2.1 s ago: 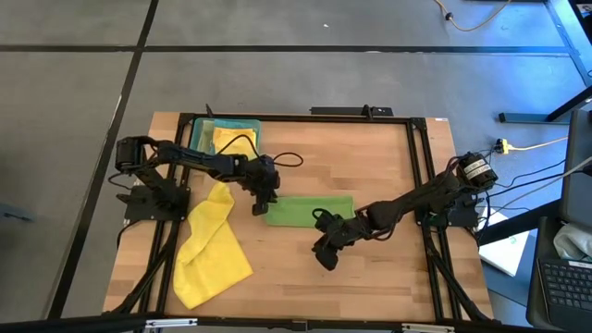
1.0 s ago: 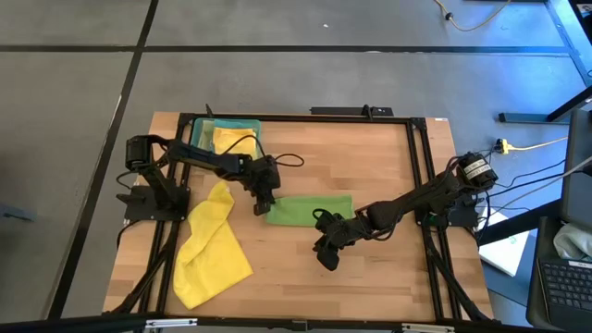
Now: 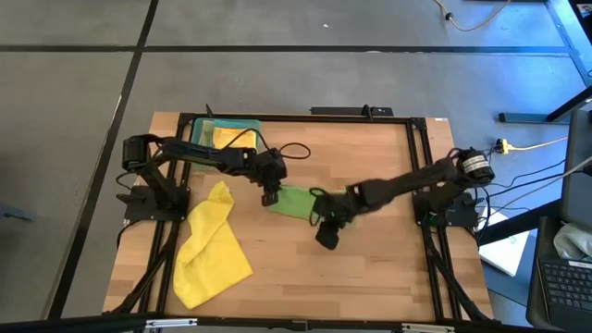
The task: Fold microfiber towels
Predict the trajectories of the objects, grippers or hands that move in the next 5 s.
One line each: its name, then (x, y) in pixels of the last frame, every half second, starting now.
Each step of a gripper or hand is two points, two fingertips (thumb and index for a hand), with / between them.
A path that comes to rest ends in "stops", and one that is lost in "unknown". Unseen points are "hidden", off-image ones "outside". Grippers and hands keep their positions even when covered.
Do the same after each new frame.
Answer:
robot's left gripper: (281, 185)/(281, 189) (290, 181)/(294, 183) (289, 209)/(294, 208) (288, 212)/(293, 212) (288, 218)/(293, 218) (301, 222)/(305, 219) (310, 225)/(314, 223) (311, 227)/(315, 225) (311, 230)/(315, 228) (309, 225)/(313, 223) (305, 219)/(309, 217)
robot's right gripper: (318, 235)/(321, 229) (322, 188)/(324, 182) (334, 194)/(335, 189) (357, 203)/(358, 197) (347, 203)/(348, 195) (318, 192)/(318, 183) (326, 205)/(325, 196) (328, 200)/(328, 193) (332, 203)/(332, 197) (322, 196)/(322, 189) (324, 206)/(324, 197)

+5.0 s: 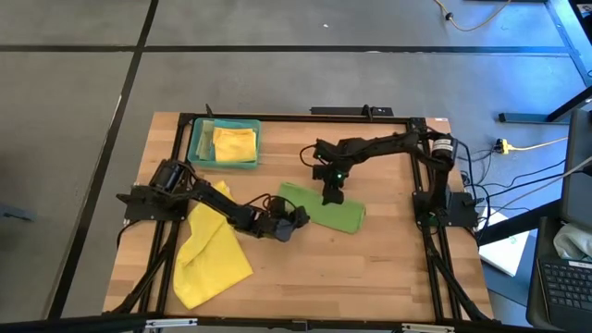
green microfiber towel: (320, 207) (322, 212) (323, 206) (324, 209) (321, 220) (322, 222) (329, 214) (336, 209) (329, 209) (327, 222) (326, 237)
robot's left gripper: (305, 219)/(309, 217) (310, 225)/(315, 223) (305, 223)/(309, 221) (306, 219)/(311, 217) (306, 220)/(310, 218) (305, 236)/(310, 236) (303, 240)/(308, 239) (308, 226)/(312, 225) (299, 178)/(305, 181) (295, 166)/(298, 172) (323, 214)/(325, 220)
robot's right gripper: (324, 206)/(324, 197) (327, 206)/(327, 199) (327, 197)/(328, 190) (328, 207)/(328, 202) (325, 226)/(325, 220) (321, 218)/(321, 218) (333, 215)/(333, 215) (336, 202)/(336, 202) (335, 204)/(335, 204) (330, 208)/(330, 208) (323, 220)/(322, 220)

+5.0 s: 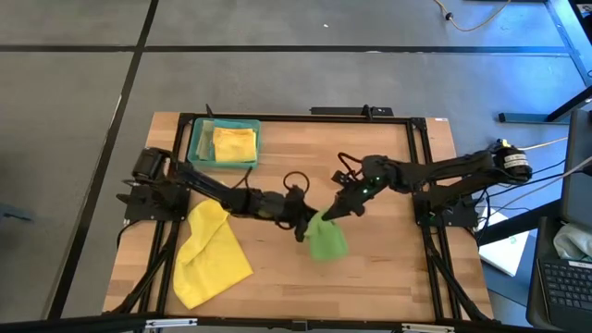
robot's left gripper: (323, 214)/(325, 220) (319, 224)/(321, 229) (311, 245)/(314, 249) (301, 268)/(304, 273) (300, 274)/(302, 277) (307, 269)/(310, 272) (308, 223)/(312, 228) (316, 209)/(320, 214) (321, 217)/(325, 222) (321, 222)/(324, 226) (310, 249)/(313, 254)
robot's right gripper: (323, 220)/(322, 220) (317, 218)/(317, 218) (317, 225)/(317, 224) (317, 221)/(317, 221) (314, 219)/(319, 215) (322, 209)/(325, 206) (326, 208)/(328, 206) (327, 211)/(329, 209) (335, 211)/(338, 210) (346, 217)/(347, 210) (334, 223)/(335, 215)

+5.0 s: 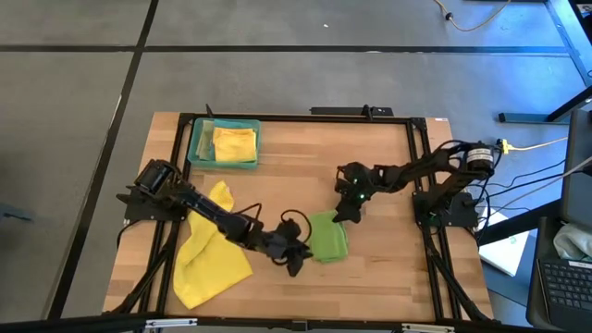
green microfiber towel: (327, 236) (323, 250) (321, 257) (322, 258) (323, 258) (324, 259) (325, 259) (326, 258) (305, 230) (264, 183) (221, 162)
robot's left gripper: (310, 249)/(313, 254) (322, 248)/(324, 254) (329, 246)/(332, 252) (304, 256)/(305, 263) (309, 271)/(309, 278) (325, 262)/(327, 269) (322, 271)/(324, 278) (320, 270)/(321, 277) (297, 236)/(299, 243) (259, 174)/(265, 180) (229, 126)/(236, 131)
robot's right gripper: (334, 223)/(335, 215) (337, 238)/(339, 232) (339, 252)/(343, 247) (337, 252)/(342, 247) (337, 252)/(341, 247) (339, 255)/(344, 251) (332, 247)/(337, 243) (330, 244)/(331, 244) (315, 219)/(315, 219) (281, 178)/(281, 178) (231, 153)/(231, 153)

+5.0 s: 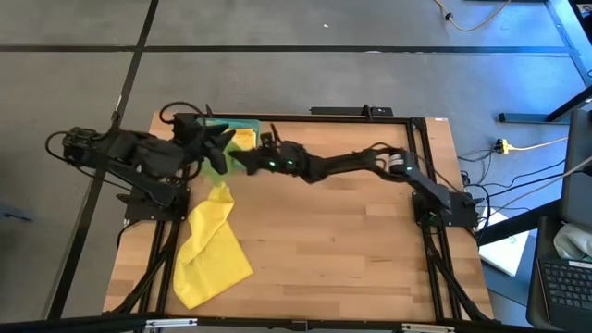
green microfiber towel: (221, 162) (213, 151) (214, 142) (215, 137) (221, 137) (229, 139) (237, 141) stops
robot's left gripper: (229, 126)/(236, 131) (226, 124)/(232, 131) (227, 124)/(232, 131) (221, 116)/(227, 122) stops
robot's right gripper: (231, 153)/(231, 153) (213, 145)/(213, 145) (220, 143)/(221, 143) (219, 143)/(219, 143) (217, 128)/(217, 128) (225, 147)/(226, 147) (249, 137)/(250, 137) (255, 129)/(256, 128) (251, 134)/(253, 132) (253, 141)/(255, 138) (243, 131)/(251, 123)

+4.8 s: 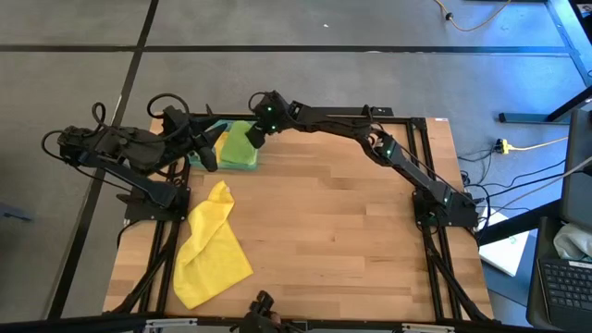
green microfiber towel: (239, 142) (241, 143) (241, 143) (241, 143) (241, 143) (241, 143) (241, 144) (243, 141) (245, 137) (248, 132) (270, 124)
human hand: outside outside outside outside (192, 317)/(203, 299) (195, 312)/(191, 299) (203, 309)/(200, 295) outside outside outside outside
robot's left gripper: (221, 118)/(227, 124) (219, 122)/(225, 129) (237, 133)/(242, 140) (242, 137)/(242, 144) (247, 121)/(244, 127) (252, 121)/(248, 131) (253, 126)/(249, 136) (248, 134)/(247, 137) (236, 128)/(236, 128) (247, 119)/(247, 119) (267, 102)/(267, 102)
robot's right gripper: (246, 134)/(254, 126) (253, 118)/(261, 109) (279, 124)/(283, 118) (318, 149)/(317, 139) (318, 155)/(318, 142) (316, 147)/(317, 135) (317, 144)/(318, 132) stops

